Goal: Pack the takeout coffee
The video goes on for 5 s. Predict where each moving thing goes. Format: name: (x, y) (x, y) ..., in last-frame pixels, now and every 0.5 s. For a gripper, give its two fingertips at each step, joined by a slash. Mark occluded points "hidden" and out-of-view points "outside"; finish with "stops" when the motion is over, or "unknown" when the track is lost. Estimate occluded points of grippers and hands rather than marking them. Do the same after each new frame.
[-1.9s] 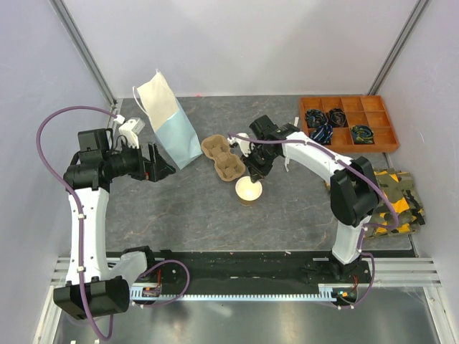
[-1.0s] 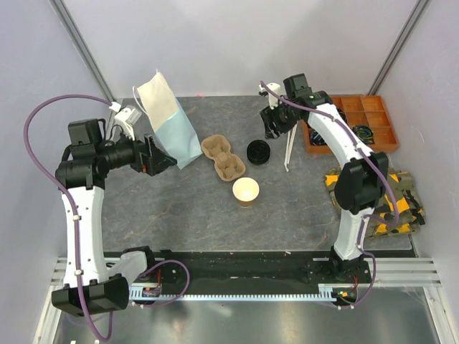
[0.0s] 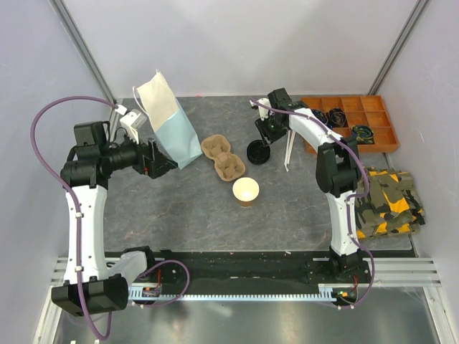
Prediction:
black plastic cup lid: (258, 151) (260, 149) (262, 135) (260, 160) (258, 175) (258, 177) (257, 178) (258, 166) (261, 165) stops
robot's left gripper: (162, 154)/(177, 163) (162, 152)/(177, 160) (170, 145)/(185, 160) (217, 142)/(219, 173) (248, 167)/(243, 191) (254, 180)/(249, 195) (228, 145)/(234, 162) (237, 151)/(243, 162) (243, 156)/(248, 162) (251, 162)/(252, 163) (253, 165)/(253, 165)
robot's right gripper: (265, 145)/(271, 141) (268, 143)/(268, 143) (270, 135)/(270, 135) (263, 152)/(263, 152) (256, 182)/(256, 182) (251, 187)/(251, 187) (254, 181)/(254, 181) (254, 166)/(254, 166) (255, 165)/(255, 165) stops

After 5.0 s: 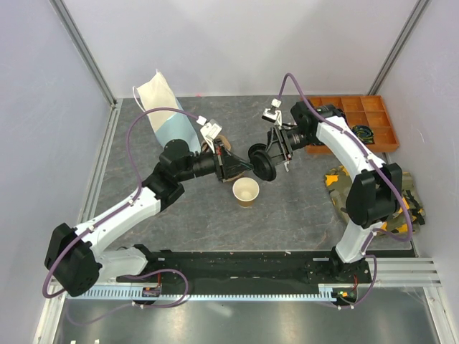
black plastic cup lid: (263, 166) (254, 185) (246, 187) (241, 188) (243, 185) stops
robot's left gripper: (252, 165)/(252, 165) (242, 184)/(242, 184) (233, 186)/(233, 186) (231, 181)/(231, 181) (235, 179)/(235, 179) (236, 181)/(236, 181) (238, 182)/(238, 182) (238, 182)/(238, 182) (238, 182)/(239, 182) (237, 178)/(242, 181) (228, 153)/(241, 161)
robot's right gripper: (258, 167)/(256, 168) (270, 149)/(282, 143) (283, 141)/(302, 134) (277, 164)/(291, 159) (275, 175)/(287, 170) (275, 175)/(285, 171) (274, 175)/(284, 172) (274, 175)/(283, 172) (273, 175)/(283, 172) (273, 176)/(283, 173) (273, 170)/(284, 164)

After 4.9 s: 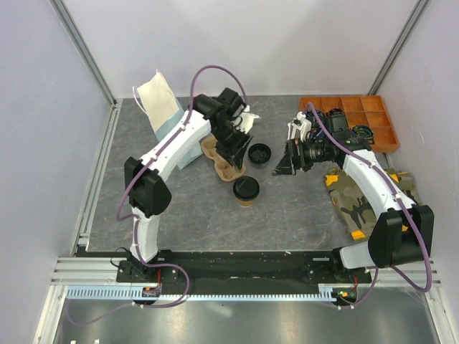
robot's left gripper: (234, 165)/(241, 168) (215, 163)/(227, 180) (239, 190)/(239, 190) (246, 188)/(246, 188) (244, 187)/(244, 187) (244, 187)/(244, 187) (247, 173)/(247, 173) (237, 186)/(237, 187) (238, 182)/(239, 183) (237, 194)/(238, 195) (243, 174)/(249, 180)
robot's right gripper: (273, 173)/(284, 168) (266, 172)/(276, 166) (253, 177)/(256, 176) (252, 180)/(253, 180) (251, 185)/(252, 186) stops

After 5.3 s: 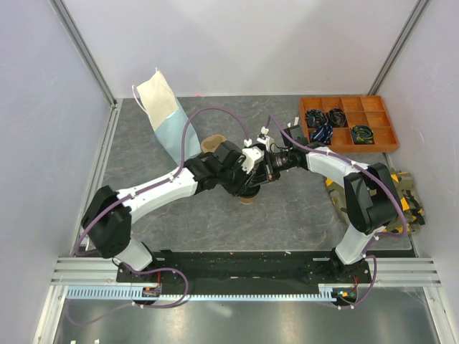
robot's left gripper: (241, 185)/(246, 190) (239, 186)/(244, 190) (240, 178)/(244, 180) (245, 179)/(246, 180) (248, 182)/(249, 182) stops
robot's right gripper: (250, 186)/(250, 186) (249, 186)/(249, 186) (249, 185)/(249, 185) (248, 183)/(249, 183) (254, 175)/(254, 175) (257, 175)/(259, 175) (256, 166)/(260, 164) (255, 175)/(257, 173) (255, 172)/(257, 171) (254, 176)/(254, 176) (254, 176)/(254, 176)

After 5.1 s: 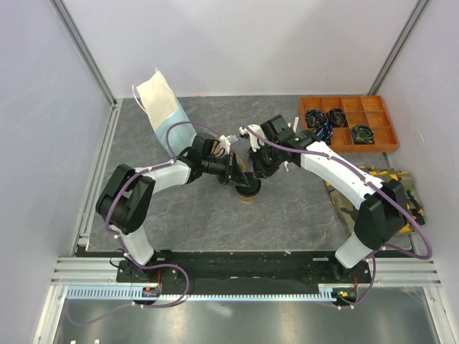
robot's left gripper: (250, 185)/(250, 185) (250, 185)/(250, 185) (250, 184)/(250, 184) (250, 184)/(250, 184) (249, 182)/(249, 182) (242, 165)/(242, 165) (237, 177)/(238, 178) (239, 164)/(240, 164) (241, 176)/(241, 177) (240, 173)/(240, 174) (236, 177)/(237, 177)
robot's right gripper: (255, 177)/(255, 177) (256, 183)/(256, 183) (255, 173)/(255, 173) (252, 175)/(252, 175) (253, 176)/(254, 176) (251, 176)/(251, 175) (250, 182)/(250, 182) stops

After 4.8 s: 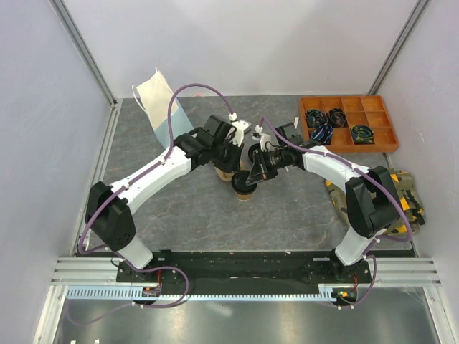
brown paper coffee cup: (244, 186) (245, 186) (245, 186) (245, 186) (245, 185) (245, 185) (245, 185) hidden (245, 183) (247, 182) (255, 180)
black plastic cup lid: (244, 182) (245, 182) (245, 182) (245, 182) (245, 181) (245, 181) (245, 181) hidden (245, 180) (247, 179) (256, 176)
robot's left gripper: (238, 169)/(239, 169) (237, 176)/(237, 176) (239, 172)/(239, 172) (240, 181)/(240, 181) (239, 168)/(246, 171) (223, 153)/(234, 159) (193, 141)/(201, 145) (179, 125)/(185, 128) (174, 119)/(179, 119) stops
robot's right gripper: (247, 183)/(248, 183) (247, 184)/(247, 184) (247, 184)/(247, 184) (247, 184)/(247, 184) (245, 179)/(247, 179) (239, 170)/(253, 161) (223, 185)/(231, 162) (226, 203)/(223, 187) (229, 203)/(225, 192) (233, 200)/(228, 191) (251, 198)/(245, 188)

